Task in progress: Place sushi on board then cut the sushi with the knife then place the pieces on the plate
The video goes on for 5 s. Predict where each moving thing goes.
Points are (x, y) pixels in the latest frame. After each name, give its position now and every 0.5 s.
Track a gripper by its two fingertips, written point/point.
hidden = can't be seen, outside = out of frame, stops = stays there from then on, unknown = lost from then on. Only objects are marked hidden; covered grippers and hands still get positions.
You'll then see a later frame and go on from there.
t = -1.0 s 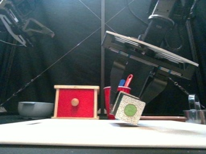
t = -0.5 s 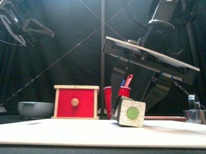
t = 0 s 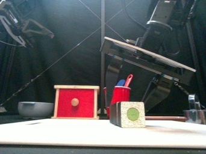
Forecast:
left gripper: (32, 47)/(53, 36) (32, 48)/(52, 37) (32, 48)/(52, 38) (31, 49)/(52, 38) (31, 50)/(53, 39) (30, 51)/(54, 41) (30, 52)/(54, 42) (30, 53)/(54, 43) (31, 53)/(55, 43) (30, 54)/(54, 45) (29, 55)/(54, 46)
right gripper: (108, 116)/(138, 116) (114, 89)/(137, 100) (115, 82)/(133, 94) (116, 75)/(128, 87) (119, 73)/(127, 85) (127, 79)/(132, 87) (131, 79)/(135, 86) (132, 74)/(136, 81) (134, 70)/(137, 77) (131, 73)/(135, 78) (129, 76)/(134, 78)

